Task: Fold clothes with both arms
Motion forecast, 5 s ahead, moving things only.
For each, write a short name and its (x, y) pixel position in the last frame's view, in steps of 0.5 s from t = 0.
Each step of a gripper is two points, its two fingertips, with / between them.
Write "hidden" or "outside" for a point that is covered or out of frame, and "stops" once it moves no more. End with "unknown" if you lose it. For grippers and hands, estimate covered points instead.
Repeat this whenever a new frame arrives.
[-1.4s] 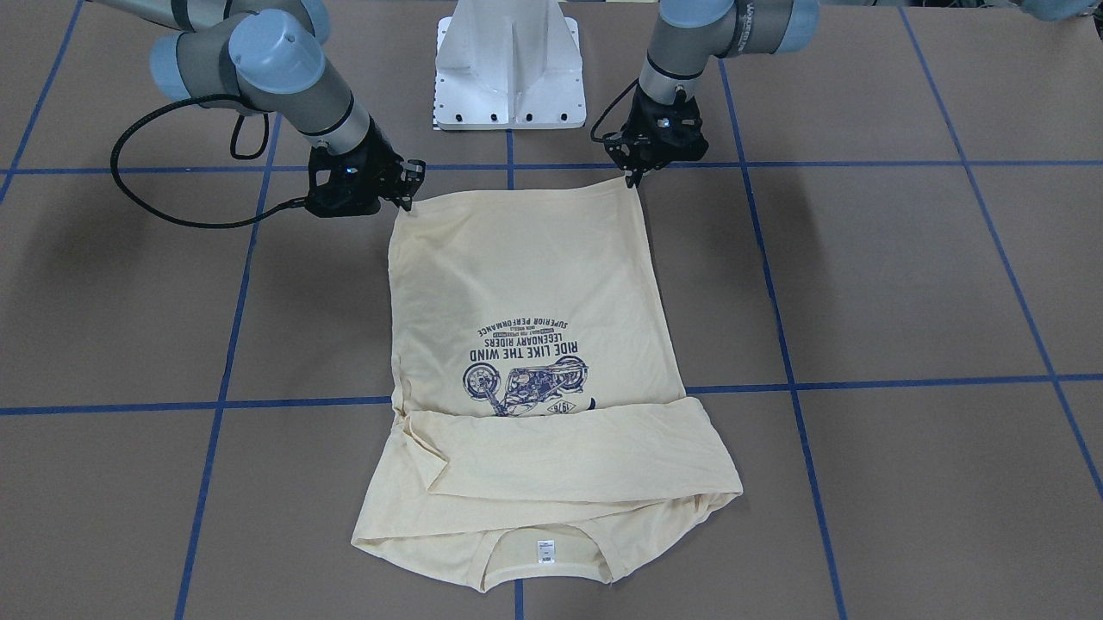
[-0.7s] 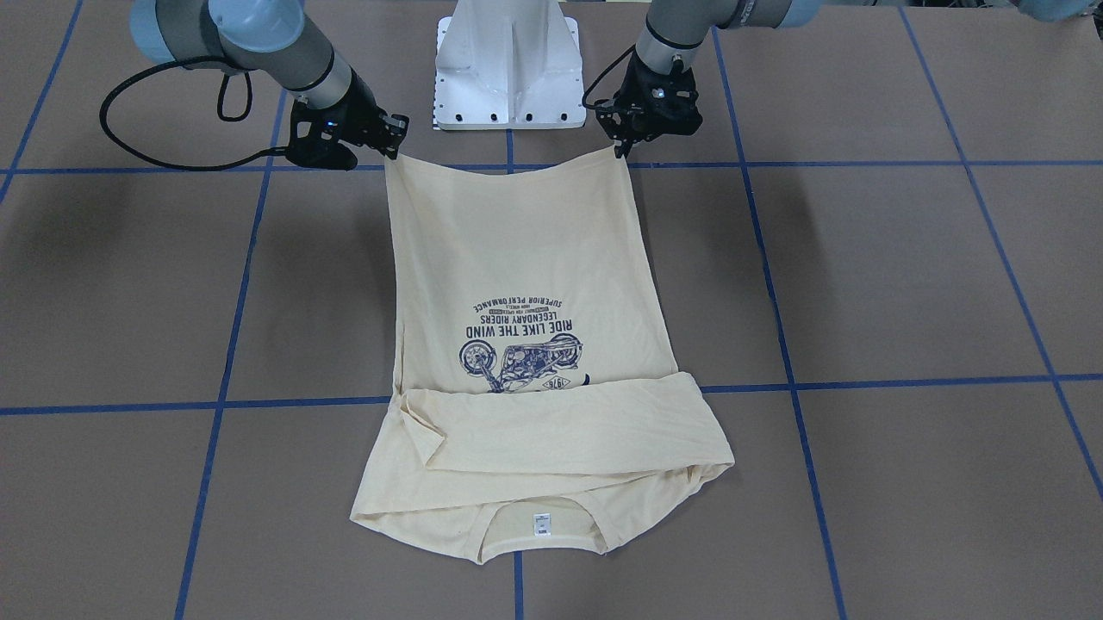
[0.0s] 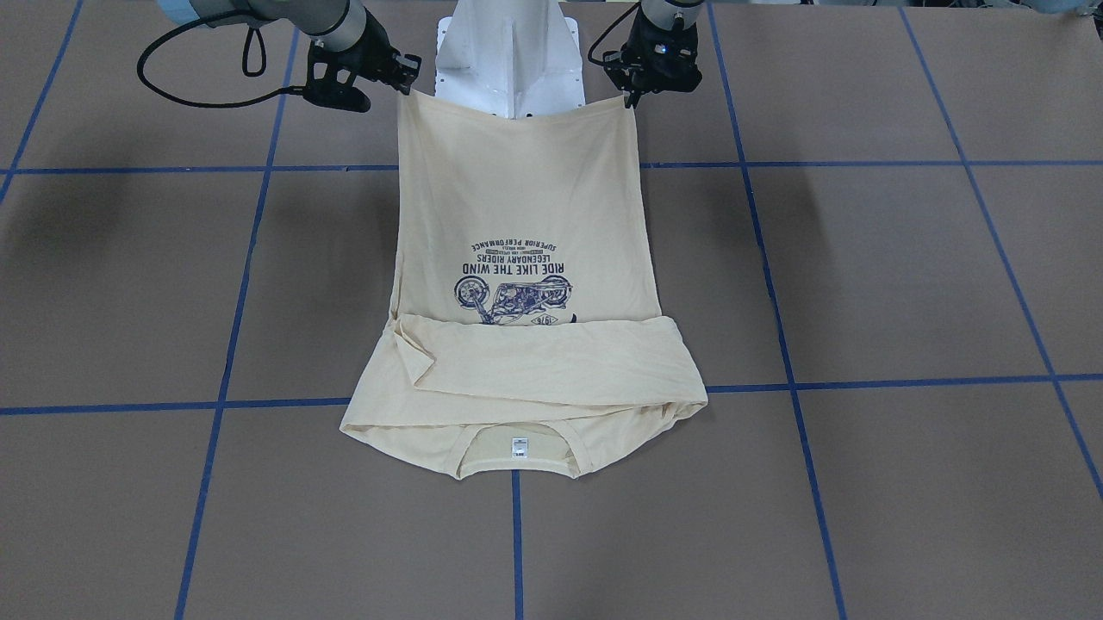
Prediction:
cream printed T-shirt: (522, 296) (522, 313) (522, 330) (522, 348) (522, 356) (522, 364) (522, 372) (523, 362) (522, 345) (517, 328) (521, 334)
robot's left gripper: (629, 107)/(628, 107) (618, 105)/(617, 104) (637, 159)/(636, 159) (670, 225)/(668, 225) (679, 310)/(678, 310) (684, 364)/(683, 364) (706, 317)/(704, 317) (704, 261)/(703, 260) (691, 229)/(689, 229) (694, 200)/(693, 200) (690, 192)/(688, 192)
robot's right gripper: (408, 92)/(407, 92) (391, 116)/(390, 116) (392, 177)/(391, 176) (369, 238)/(368, 238) (364, 336)/(363, 336) (356, 404)/(355, 403) (349, 415)/(348, 415) (361, 380)/(360, 380) (340, 278)/(339, 278) (322, 224)/(322, 224) (327, 238)/(326, 238)

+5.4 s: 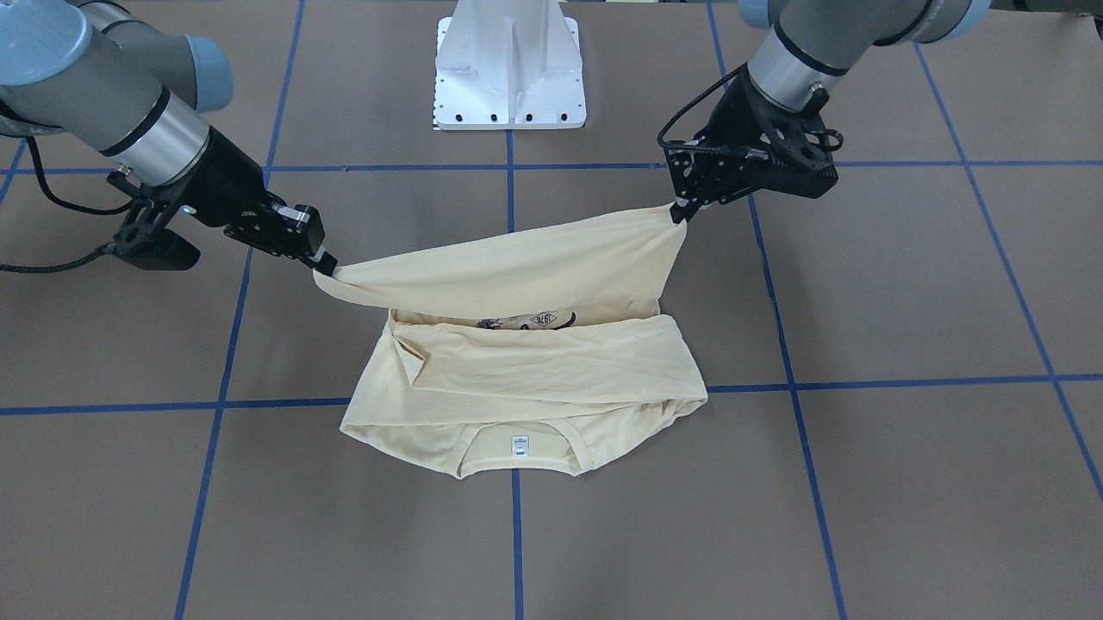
cream printed T-shirt: (524, 339) (523, 349) (522, 359) (521, 369) (520, 374) stops
robot's left gripper: (678, 220)/(676, 220) (677, 259)/(676, 258) (672, 294)/(670, 293) (674, 383)/(673, 383) (664, 432)/(663, 432) (659, 437)/(658, 437) (672, 442)/(670, 442) (672, 444)/(671, 444) (663, 442)/(661, 442) (662, 441)/(658, 441) (695, 439)/(644, 437)
robot's right gripper: (333, 271)/(331, 271) (339, 312)/(338, 312) (345, 352)/(343, 352) (347, 397)/(346, 397) (357, 449)/(356, 448) (361, 447)/(360, 447) (353, 444)/(352, 444) (343, 446)/(342, 446) (355, 445)/(354, 444) (358, 446)/(355, 445) (371, 453)/(321, 440)

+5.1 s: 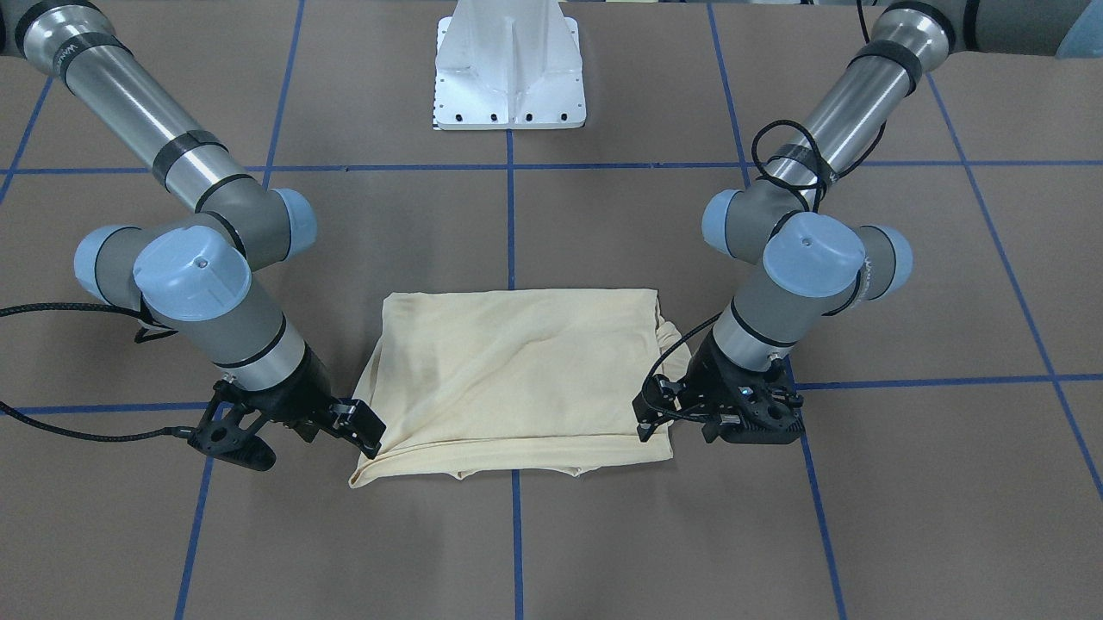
cream printed T-shirt: (519, 381) (519, 381) (519, 381) (519, 381) (519, 381) (519, 381) (520, 379) (522, 372) (525, 366) (523, 323) (521, 282)
robot's left gripper: (702, 438)/(643, 435) (711, 419)/(651, 414) (718, 389)/(659, 379) (715, 368)/(654, 354) (714, 364)/(652, 350) stops
robot's right gripper: (373, 453)/(319, 439) (387, 410)/(331, 400) (429, 331)/(375, 319) (428, 315)/(376, 300) (422, 321)/(371, 304) (430, 314)/(380, 298) (429, 311)/(388, 299) (409, 305)/(407, 304) (424, 281)/(422, 281) (465, 217)/(463, 217) (498, 150)/(495, 149)

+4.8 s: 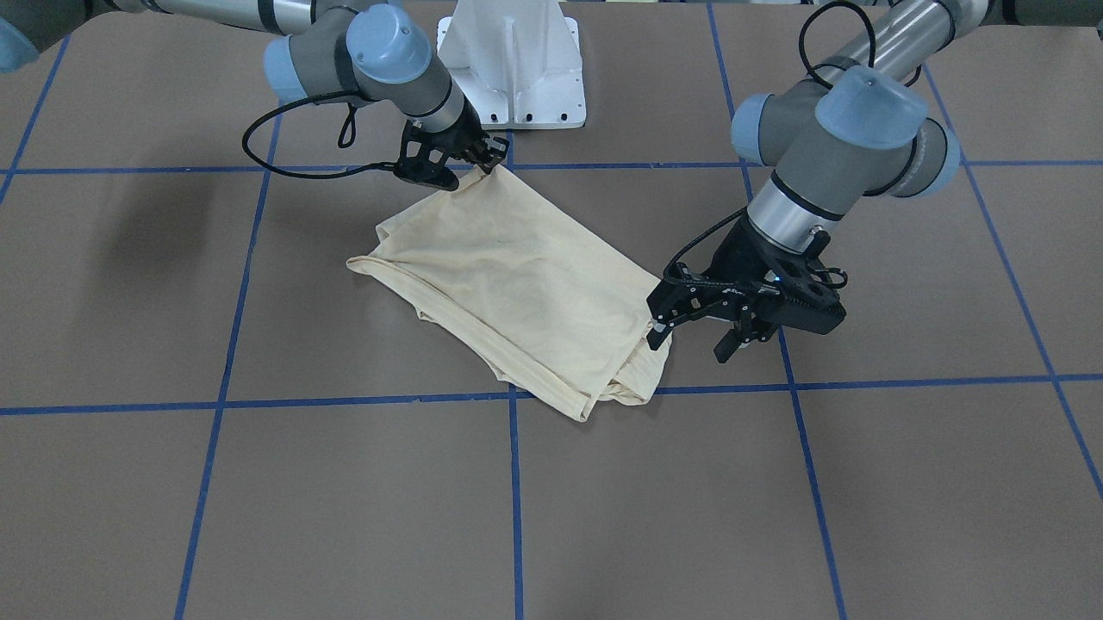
cream printed T-shirt: (521, 289) (522, 269) (523, 248) (524, 231) stops
robot's left gripper: (715, 359)/(653, 346) (716, 358)/(654, 345) (718, 359)/(656, 346) (719, 358)/(658, 345) (722, 329)/(663, 318) (687, 280)/(634, 279) (685, 267)/(635, 272) (682, 266)/(639, 271) (675, 265)/(639, 269) (672, 264)/(637, 268) (664, 265)/(642, 268)
robot's right gripper: (487, 171)/(485, 171) (509, 122)/(507, 122) (529, 102)/(509, 100) (536, 105)/(486, 101) (507, 168)/(454, 164) (458, 227)/(400, 228) (434, 253)/(374, 254) (432, 256)/(371, 257) (430, 261)/(369, 261) stops

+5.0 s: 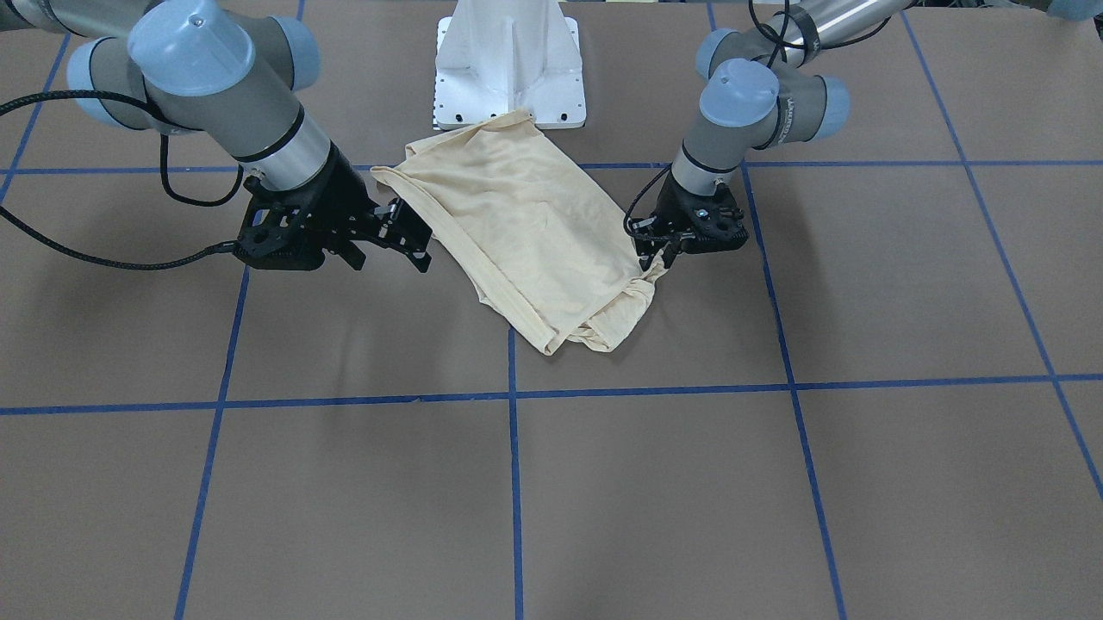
cream printed T-shirt: (524, 231) (524, 231) (524, 231) (532, 247) (542, 269) (553, 293) (564, 320) (574, 343) (580, 352) (587, 361) (588, 362)
robot's left gripper: (665, 265)/(642, 268) (654, 266)/(651, 266) (651, 264)/(650, 264) (653, 283)/(653, 283) (645, 335)/(644, 335) (619, 381)/(618, 381) (618, 424)/(617, 424) (654, 460)/(653, 461) (684, 473)/(672, 477) (754, 445)/(696, 457) (780, 333)/(727, 333)
robot's right gripper: (425, 267)/(365, 266) (422, 272)/(362, 270) (417, 279)/(357, 276) (411, 283)/(352, 279) (407, 286)/(347, 282) (401, 289)/(342, 284) (397, 291)/(338, 285) (396, 291)/(337, 285) (397, 292)/(338, 286) stops

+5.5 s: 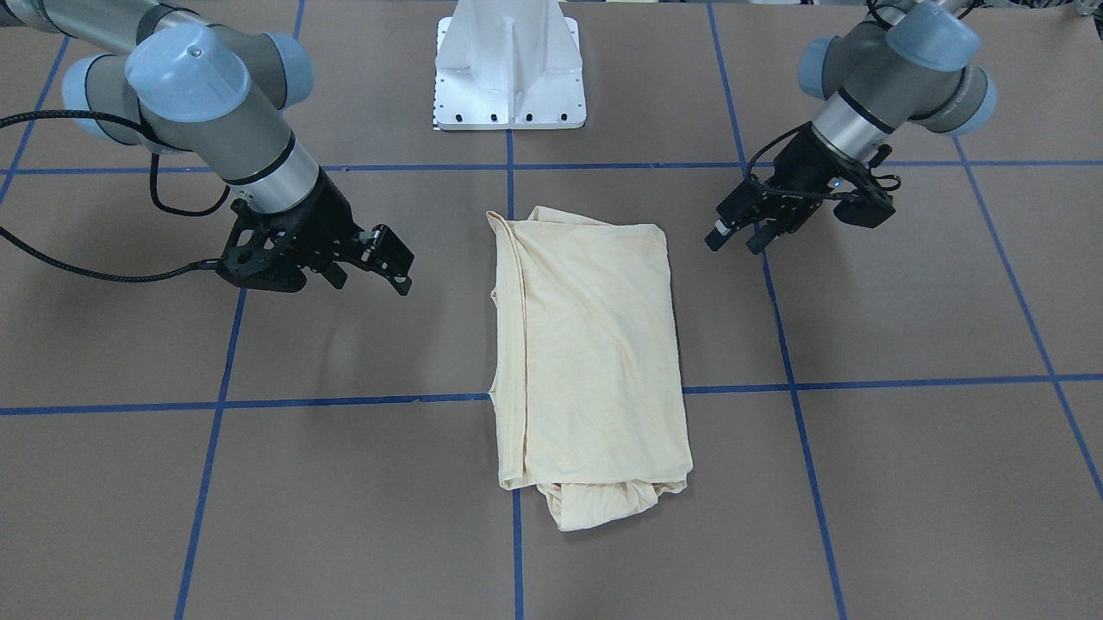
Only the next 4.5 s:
robot's left gripper: (748, 252)/(710, 248) (685, 229)/(653, 228) (670, 240)/(637, 243) (670, 245)/(636, 249) (667, 242)/(632, 247) (657, 245)/(632, 249) (647, 245)/(637, 246) (638, 240)/(637, 240) stops
robot's right gripper: (405, 290)/(346, 285) (402, 295)/(343, 289) (400, 297)/(341, 291) (399, 298)/(340, 292) (398, 300)/(339, 293) (397, 300)/(338, 294) (402, 297)/(343, 290) (436, 282)/(378, 274) (500, 281)/(444, 266) (527, 259)/(474, 243)

